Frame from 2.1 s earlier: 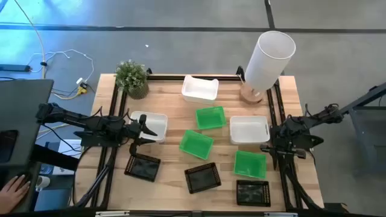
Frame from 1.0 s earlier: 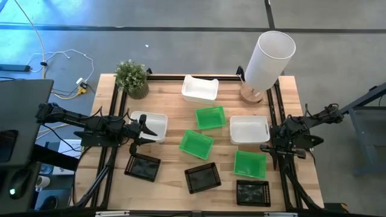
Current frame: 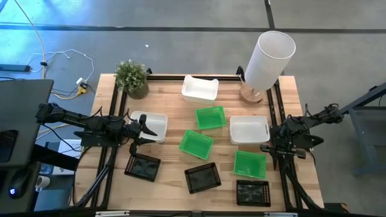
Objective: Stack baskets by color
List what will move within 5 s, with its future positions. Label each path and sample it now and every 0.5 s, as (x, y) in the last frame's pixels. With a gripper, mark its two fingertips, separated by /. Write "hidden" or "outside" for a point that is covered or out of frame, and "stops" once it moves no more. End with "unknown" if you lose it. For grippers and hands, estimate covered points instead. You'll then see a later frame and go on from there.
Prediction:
robot's left gripper: (157, 137)/(156, 142) (157, 137)/(156, 142) (157, 137)/(156, 142) (157, 137)/(156, 142) (157, 134)/(156, 139) (157, 125)/(157, 130) (154, 115)/(155, 120) (154, 112)/(155, 117) (149, 113)/(149, 117) (147, 112)/(148, 117) (147, 117)/(147, 119)

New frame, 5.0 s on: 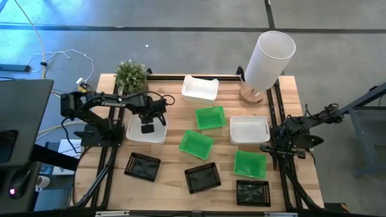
white plastic basket: (147, 129) (151, 127) (154, 127) (156, 127) (159, 127) (162, 125) (165, 121) (166, 118) (165, 112) stops
robot's left gripper: (147, 117)/(147, 119) (149, 119)/(149, 119) (150, 117)/(150, 117) (150, 116)/(150, 116) (154, 115)/(154, 115) (157, 113)/(157, 113) (161, 108)/(161, 108) (161, 105)/(161, 105) (158, 99)/(158, 99) stops
robot's right gripper: (282, 172)/(276, 170) (282, 172)/(276, 170) (275, 169)/(269, 167) (275, 169)/(269, 167) (274, 169)/(269, 167) (264, 163)/(258, 160) (254, 155)/(251, 150) (248, 144)/(246, 139) (256, 136)/(254, 130) (256, 120)/(255, 115) (257, 117)/(257, 112)

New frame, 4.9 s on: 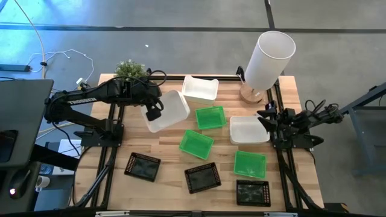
white plastic basket: (166, 111) (168, 110) (171, 109) (173, 109) (176, 107) (177, 107) (179, 108) (180, 110) (186, 110) (201, 109) (217, 108)
robot's left gripper: (158, 99)/(158, 99) (161, 99)/(161, 99) (162, 97)/(162, 97) (163, 98)/(163, 98) (163, 96)/(163, 96) (163, 96)/(163, 96) (165, 99)/(165, 99) (166, 100)/(167, 102) (171, 104)/(174, 110) (174, 108)/(176, 116) (174, 108)/(176, 116)
robot's right gripper: (258, 117)/(257, 112) (251, 117)/(251, 112) (236, 115)/(238, 110) (220, 113)/(222, 108) (198, 109)/(203, 100) (185, 106)/(190, 98) (186, 103)/(190, 96) (189, 99)/(190, 99) (196, 96)/(196, 96) (209, 92)/(209, 92) (231, 90)/(231, 90)

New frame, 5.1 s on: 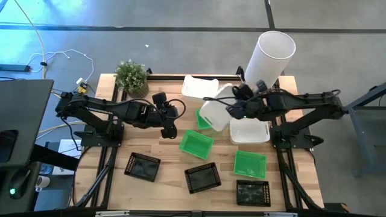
white plastic basket: (220, 107) (237, 112) (246, 120) (248, 123) (248, 123) (249, 123) (249, 124) (249, 125) stops
robot's right gripper: (236, 90)/(236, 90) (256, 97)/(256, 97) (261, 113)/(261, 113) (265, 116)/(265, 116) (267, 119)/(267, 119) (268, 121)/(268, 121) (269, 120)/(269, 120) (268, 122)/(268, 122) (266, 123)/(266, 123) (266, 125)/(266, 125) (267, 127)/(267, 127)

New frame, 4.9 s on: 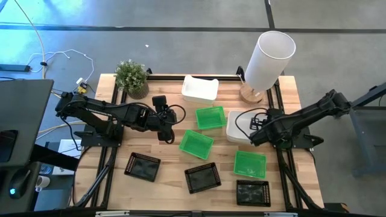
robot's left gripper: (173, 111)/(174, 119) (173, 111)/(174, 119) (172, 111)/(174, 119) (172, 111)/(174, 119) (173, 110)/(175, 118) (172, 104)/(174, 111) (172, 103)/(174, 110) (174, 113)/(176, 120) (169, 122)/(169, 129) (164, 132)/(163, 139) (163, 132)/(162, 140)
robot's right gripper: (267, 125)/(267, 125) (269, 126)/(269, 126) (270, 128)/(270, 128) (270, 127)/(272, 127) (264, 125)/(269, 124) (252, 123)/(258, 122) (233, 140)/(236, 136) (234, 150)/(236, 144) (221, 137)/(223, 131) (213, 123)/(214, 117) (208, 120)/(208, 114)

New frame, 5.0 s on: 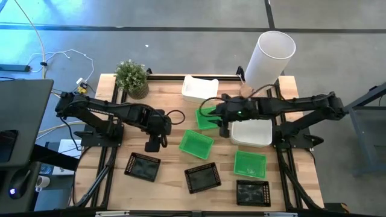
green plastic basket: (210, 118) (210, 118) (210, 118) (211, 118) (212, 117) (211, 119) (207, 124) (202, 128) (202, 131) (202, 134) (201, 137)
robot's left gripper: (163, 132)/(162, 140) (159, 130)/(159, 138) (157, 128)/(156, 136) (157, 128)/(156, 136) (157, 128)/(156, 136) (157, 128)/(156, 136) (157, 126)/(157, 134) (155, 118)/(157, 126) stops
robot's right gripper: (207, 121)/(208, 115) (210, 127)/(210, 121) (210, 129)/(210, 124) (212, 128)/(212, 123) (212, 127)/(212, 124) (212, 127)/(212, 127) (210, 125)/(210, 125) (199, 138)/(199, 138) (197, 148)/(197, 148) (198, 149)/(198, 149) (202, 148)/(202, 148)

